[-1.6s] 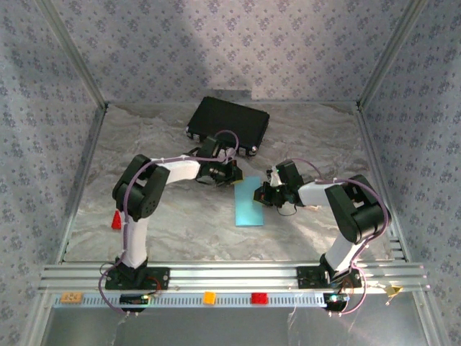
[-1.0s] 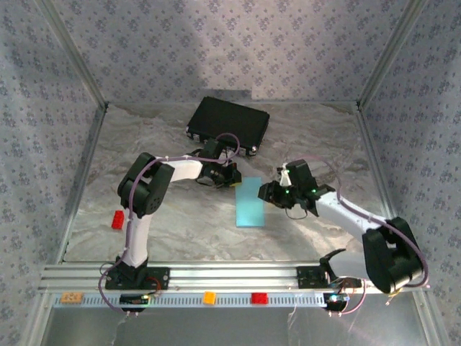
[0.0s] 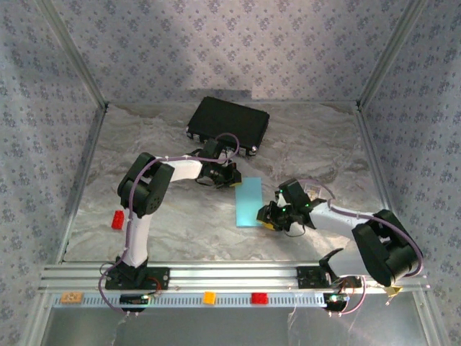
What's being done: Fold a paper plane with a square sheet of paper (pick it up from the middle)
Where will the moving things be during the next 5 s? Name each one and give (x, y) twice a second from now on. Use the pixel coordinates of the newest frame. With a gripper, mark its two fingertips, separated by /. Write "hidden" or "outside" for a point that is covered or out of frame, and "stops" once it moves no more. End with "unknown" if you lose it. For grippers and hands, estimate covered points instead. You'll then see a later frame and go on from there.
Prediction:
robot's left gripper: (241, 183)/(241, 183) (241, 183)/(241, 183) (242, 183)/(242, 183) (242, 183)/(242, 183) (242, 183)/(242, 183) (242, 183)/(242, 183) (242, 183)/(242, 183) (242, 183)/(242, 183) (242, 183)/(242, 183) (243, 184)/(243, 184) (236, 174)/(243, 171)
robot's right gripper: (257, 219)/(263, 223) (259, 219)/(265, 224) (258, 220)/(264, 224) (256, 217)/(263, 222) (258, 221)/(265, 225) (254, 218)/(260, 222) (252, 212)/(259, 217) (249, 209)/(256, 213) (249, 204)/(257, 208) (252, 205)/(256, 207) (252, 204)/(253, 205)

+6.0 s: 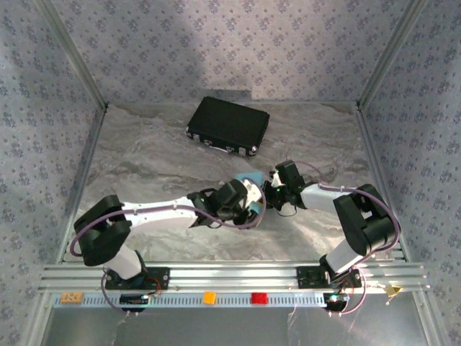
robot's left gripper: (248, 208)/(257, 217) (248, 212)/(258, 226) (250, 210)/(257, 221) (253, 216)/(253, 216) (255, 213)/(255, 213) (260, 209)/(260, 209) (257, 209)/(257, 209) (250, 208)/(250, 208) (246, 210)/(246, 210) stops
robot's right gripper: (252, 198)/(254, 200) (252, 198)/(254, 200) (252, 198)/(254, 200) (253, 197)/(256, 199) (274, 196)/(278, 200) (269, 205)/(271, 206) (263, 214)/(263, 215) stops

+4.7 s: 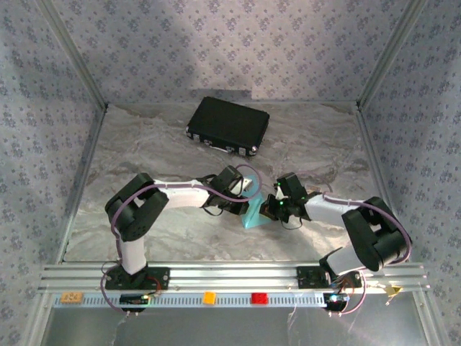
robot's right gripper: (260, 213)/(261, 213) (260, 213)/(261, 213) (260, 213)/(261, 213) (260, 212)/(260, 213) (260, 212)/(260, 213) (260, 212)/(260, 212) (260, 212)/(260, 212) (260, 212)/(260, 212) (260, 212)/(260, 212) (253, 203)/(253, 203) (248, 203)/(248, 203)

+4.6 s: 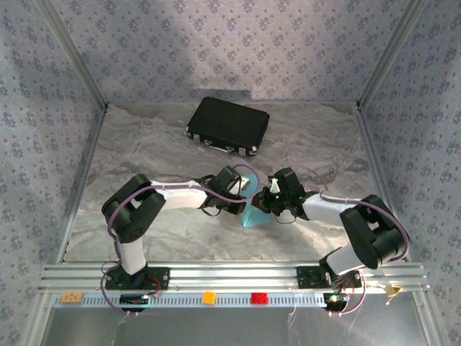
robot's left gripper: (243, 208)/(243, 208) (243, 208)/(243, 208) (244, 208)/(244, 208) (244, 208)/(244, 208) (244, 208)/(244, 208) (245, 208)/(245, 208) (245, 208)/(245, 208) (245, 208)/(245, 208) (242, 206)/(246, 208) (245, 204)/(245, 204) (254, 215)/(254, 215)
robot's right gripper: (251, 203)/(251, 203) (248, 205)/(248, 205) (251, 207)/(251, 207) (255, 202)/(255, 203) (257, 198)/(258, 198) (261, 198)/(261, 199) (267, 194)/(268, 195) (254, 204)/(255, 204) stops

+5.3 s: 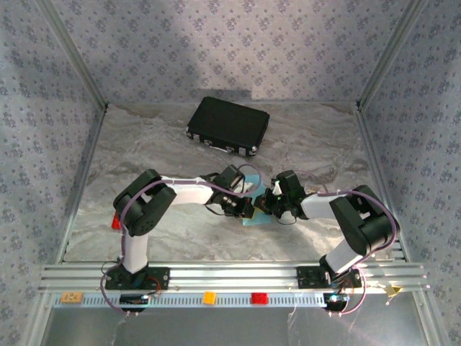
robot's left gripper: (253, 218)/(253, 218) (250, 220)/(250, 220) (242, 228)/(242, 228) (251, 213)/(251, 213) (249, 216)/(249, 216) (249, 216)/(249, 216) (248, 215)/(248, 215) (248, 215)/(248, 215) (248, 215)/(248, 215) (257, 208)/(257, 208) (252, 214)/(252, 214)
robot's right gripper: (254, 205)/(254, 205) (254, 205)/(255, 205) (255, 205)/(255, 205) (255, 205)/(255, 205) (257, 204)/(257, 204) (253, 207)/(254, 207) (266, 196)/(266, 197) (262, 193)/(262, 194) (261, 201)/(261, 201) stops

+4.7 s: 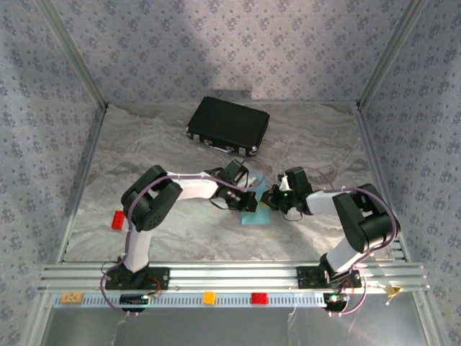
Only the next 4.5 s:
robot's left gripper: (256, 211)/(256, 211) (248, 218)/(248, 218) (240, 224)/(240, 224) (249, 212)/(249, 212) (248, 214)/(248, 214) (248, 213)/(248, 213) (248, 214)/(248, 214) (248, 215)/(248, 215) (253, 206)/(254, 206) (249, 199)/(249, 199)
robot's right gripper: (261, 200)/(261, 201) (261, 201)/(261, 201) (261, 200)/(261, 201) (261, 200)/(261, 201) (258, 196)/(258, 196) (263, 197)/(263, 197) (276, 184)/(277, 185) (285, 190)/(287, 193) (282, 195)/(288, 201) (271, 210)/(278, 215)

